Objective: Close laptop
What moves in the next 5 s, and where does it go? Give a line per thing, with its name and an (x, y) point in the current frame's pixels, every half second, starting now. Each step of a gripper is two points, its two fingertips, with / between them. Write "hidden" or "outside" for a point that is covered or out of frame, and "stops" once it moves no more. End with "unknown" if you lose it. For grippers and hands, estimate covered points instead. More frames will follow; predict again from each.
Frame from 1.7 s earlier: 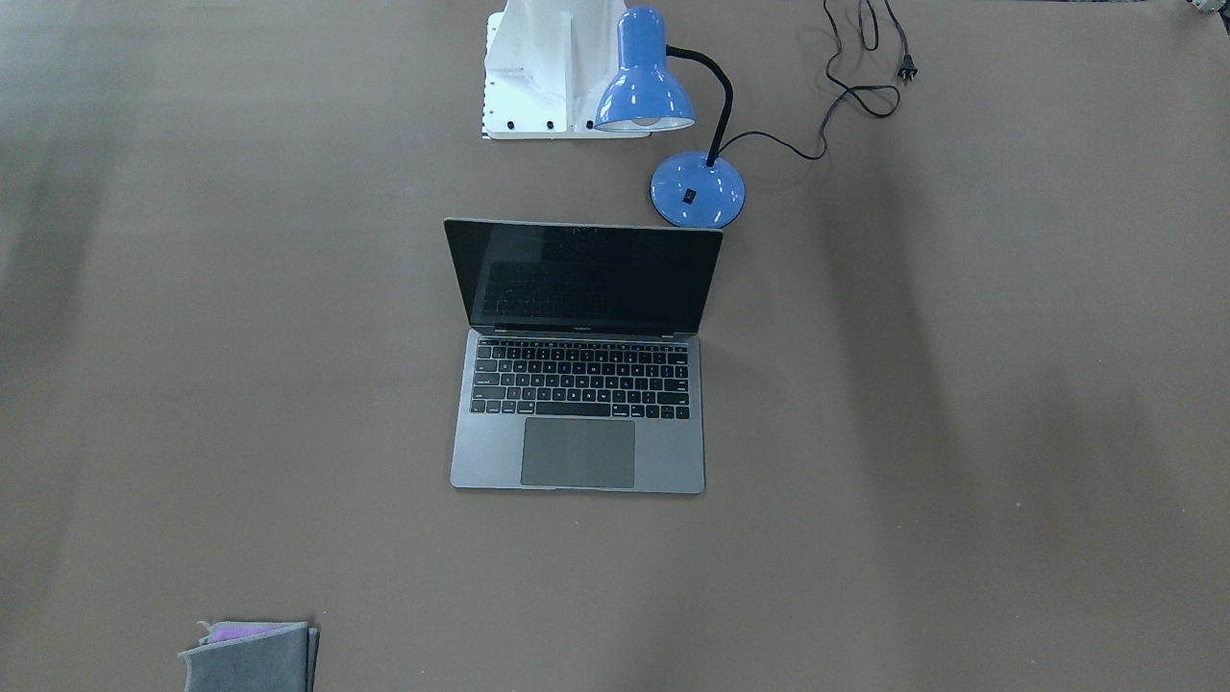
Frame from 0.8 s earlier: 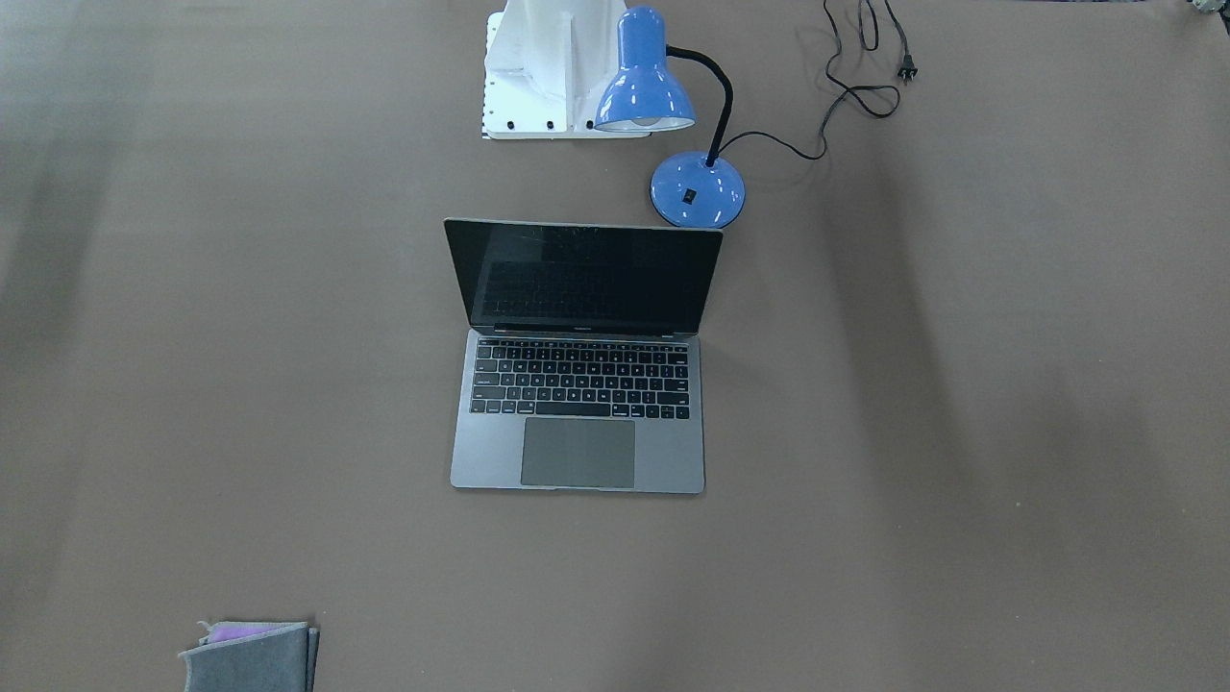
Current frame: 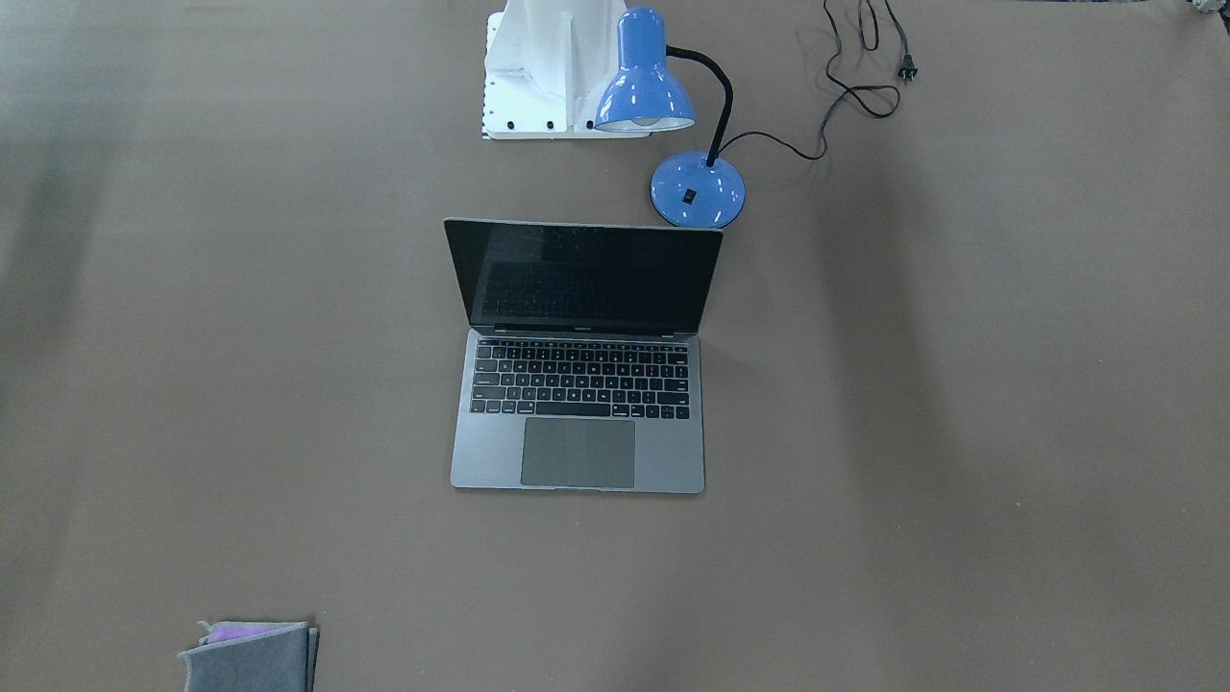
robot's left gripper: outside outside outside/(1156, 289) (1027, 327)/(969, 280) (873, 270)/(829, 224) (770, 225)/(731, 181) (706, 207)/(696, 195) (675, 197)/(675, 197) (665, 203)/(665, 203) (681, 231)/(681, 231) (680, 246)/(680, 246)
robot's right gripper: outside outside (39, 265)/outside (225, 235)/(171, 263) (356, 185)/(312, 211) (430, 161)/(396, 181) (446, 176)/(446, 176) (476, 187)/(476, 187) (475, 202)/(475, 202) (475, 213)/(475, 213) (474, 234)/(474, 234)

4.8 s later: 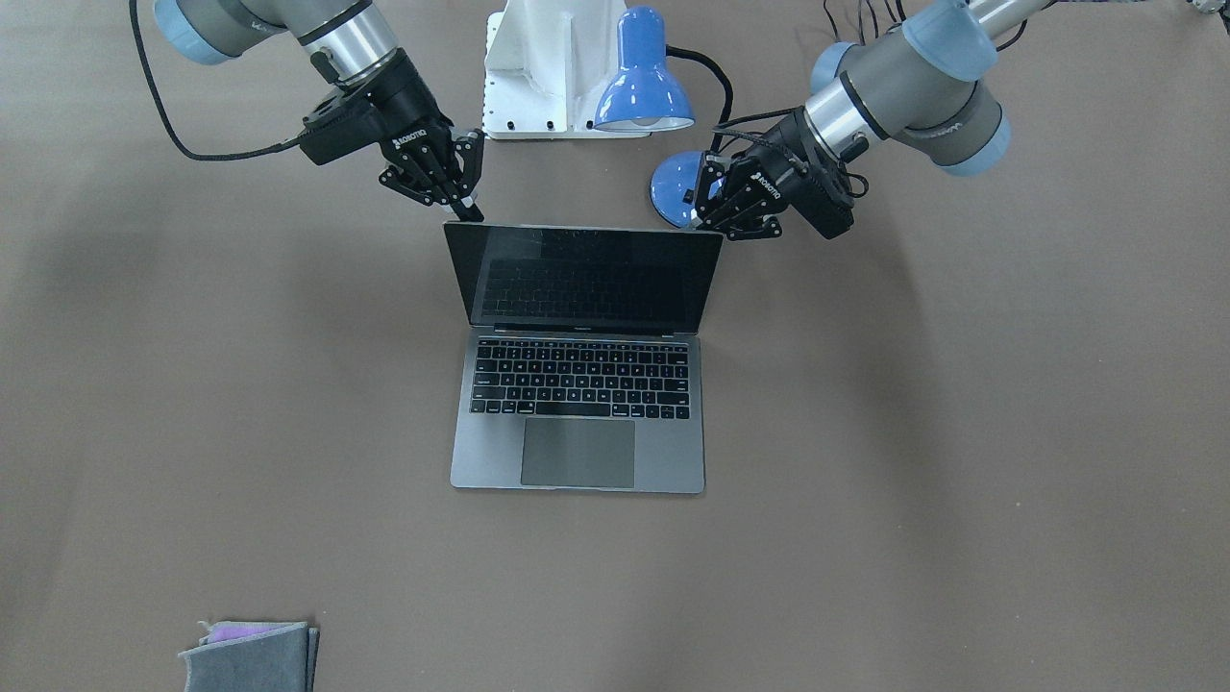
silver laptop: (580, 356) (580, 369) (580, 383) (580, 393) (579, 401) stops
robot's left gripper: (681, 241)/(681, 241) (681, 252)/(681, 252) (678, 280)/(678, 280) (694, 320)/(694, 320) (697, 363)/(697, 363) (700, 406)/(700, 406) (703, 446)/(703, 446) (696, 449)/(696, 449) (675, 417)/(675, 417) (746, 379)/(715, 370) (938, 326)/(856, 306)
robot's right gripper: (476, 224)/(476, 224) (473, 247)/(473, 247) (466, 270)/(466, 270) (465, 295)/(465, 295) (472, 351)/(472, 351) (483, 390)/(483, 390) (481, 417)/(481, 417) (488, 420)/(488, 420) (492, 402)/(492, 401) (441, 362)/(406, 361) (317, 307)/(236, 306)

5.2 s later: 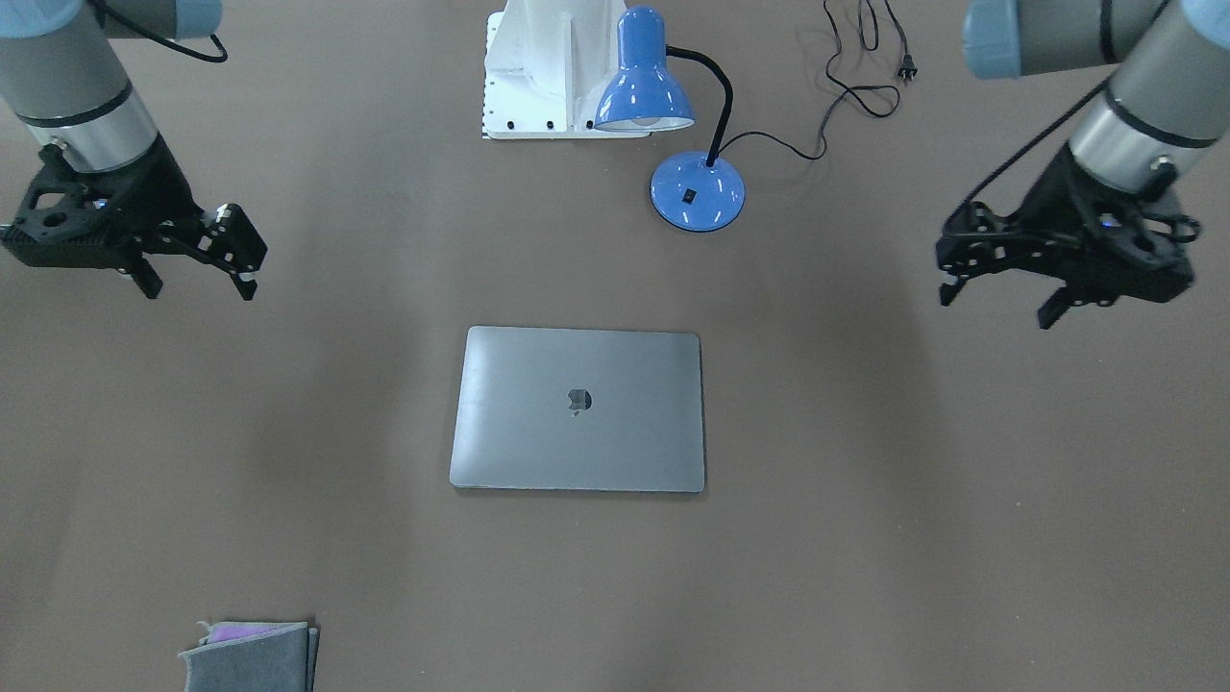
robot's left gripper: (1033, 320)/(945, 300) outside/(1163, 301) outside outside outside outside outside outside stops
robot's right gripper: (250, 292)/(164, 291) (48, 253)/outside outside outside outside outside outside outside outside outside outside

